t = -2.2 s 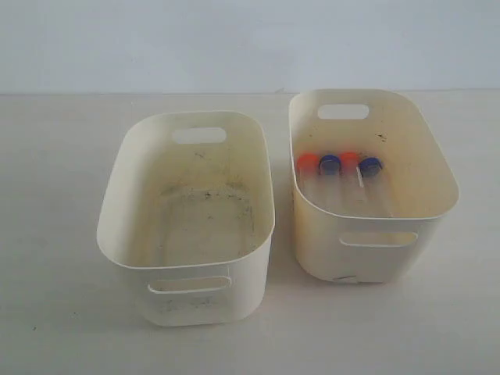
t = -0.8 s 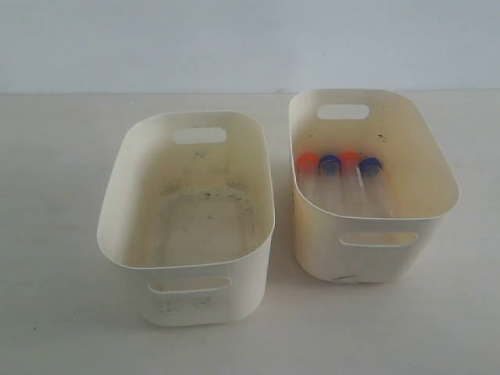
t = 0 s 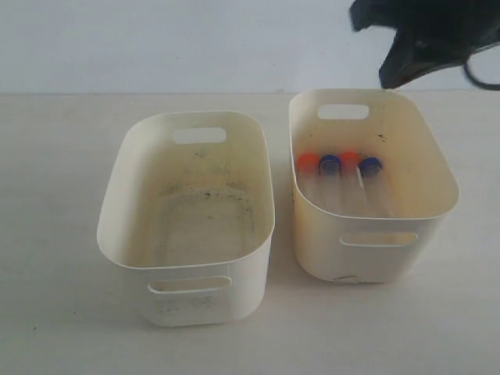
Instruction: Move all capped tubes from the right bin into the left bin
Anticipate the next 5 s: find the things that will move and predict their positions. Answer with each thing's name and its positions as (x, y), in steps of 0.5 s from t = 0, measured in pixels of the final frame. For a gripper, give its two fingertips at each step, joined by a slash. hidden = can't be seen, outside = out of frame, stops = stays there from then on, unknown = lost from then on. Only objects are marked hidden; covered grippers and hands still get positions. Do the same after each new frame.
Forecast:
robot's right gripper: (369, 89)/(370, 89) (323, 168)/(324, 168) (333, 173)/(334, 173) (318, 175)/(336, 176) (304, 176)/(344, 180) (317, 179)/(348, 181) (321, 190)/(355, 193) (329, 187)/(353, 189) (333, 194)/(358, 195) (326, 204)/(355, 206) (328, 206)/(350, 208)

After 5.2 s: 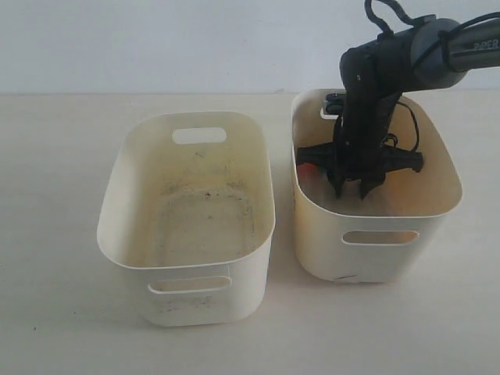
orange-capped tube with white label: (351, 186) (378, 113) (397, 80) (339, 53) (204, 86) (210, 209) (226, 208) (237, 207) stops
robot's right gripper: (327, 204)/(349, 206) (349, 146)/(374, 147) (366, 103)/(393, 104) (307, 72)/(334, 73) (176, 117)/(206, 113) (159, 154)/(216, 144) (295, 79)/(296, 79) (331, 145)/(332, 145) (319, 170)/(319, 170) (319, 174)/(327, 175) (309, 172)/(333, 174)

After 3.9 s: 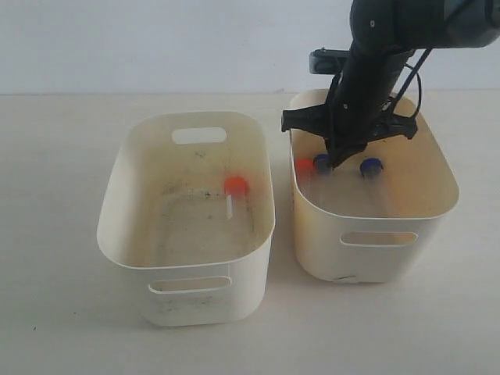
blue-capped clear tube: (327, 187) (327, 187) (327, 187) (327, 187) (327, 187) (327, 187) (337, 160) (349, 126) (352, 90) (250, 104) (200, 177)
robot's right gripper: (314, 172)/(315, 172) (325, 173)/(326, 174) (309, 172)/(333, 174) (305, 171)/(337, 174) (302, 181)/(339, 184) (298, 192)/(334, 196) (303, 204)/(339, 206) (314, 200)/(336, 201) (323, 103)/(348, 107) (200, 104)/(228, 107) (137, 148)/(196, 150)

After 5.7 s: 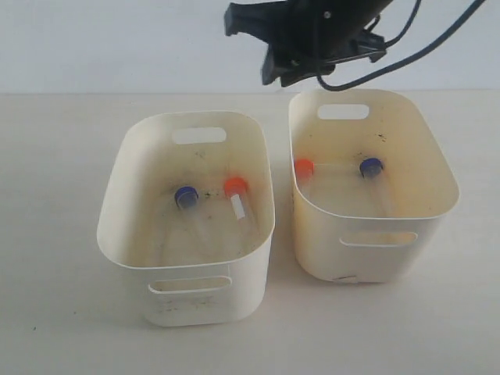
robot's right gripper: (248, 83)/(266, 86) (316, 106)/(317, 106) (295, 164)/(325, 164) (303, 181)/(307, 182) (309, 170)/(313, 171) (319, 170)/(322, 171) (294, 181)/(315, 188) (289, 197)/(316, 205) (277, 191)/(314, 204) (277, 199)/(314, 212) (283, 204)/(320, 215)

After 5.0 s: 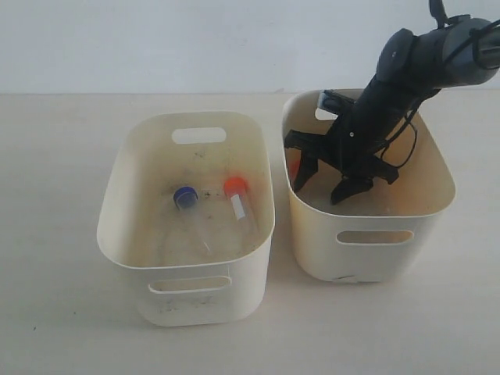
blue-capped clear tube: (195, 220) (195, 220) (195, 220) (195, 220) (195, 220) (195, 220) (195, 220) (191, 222) (166, 231) (160, 234) (159, 234)
orange-capped clear tube: (306, 188) (307, 187) (309, 186) (326, 184) (335, 178) (350, 129) (299, 73) (220, 122) (225, 224) stops
robot's right gripper: (282, 203)/(319, 215) (298, 198)/(330, 205) (286, 193)/(325, 205) (294, 203)/(326, 209) (307, 197)/(328, 199) (322, 145)/(345, 146) (251, 84)/(277, 84) (178, 124)/(206, 124) (148, 157)/(216, 153) (233, 103)/(237, 103) (336, 132)/(347, 129)

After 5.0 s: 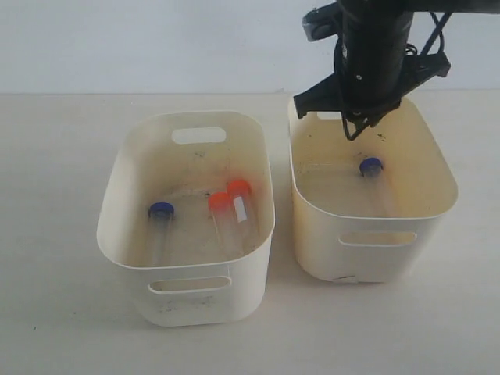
robot's right gripper: (339, 134)/(351, 131) (344, 174)/(355, 171) (337, 204)/(347, 201) (337, 203)/(352, 200) (325, 199)/(369, 190) (332, 211)/(376, 200) (339, 209)/(382, 196) (337, 212)/(380, 198) (340, 213)/(387, 195) (321, 216)/(384, 195) (313, 226)/(377, 208)

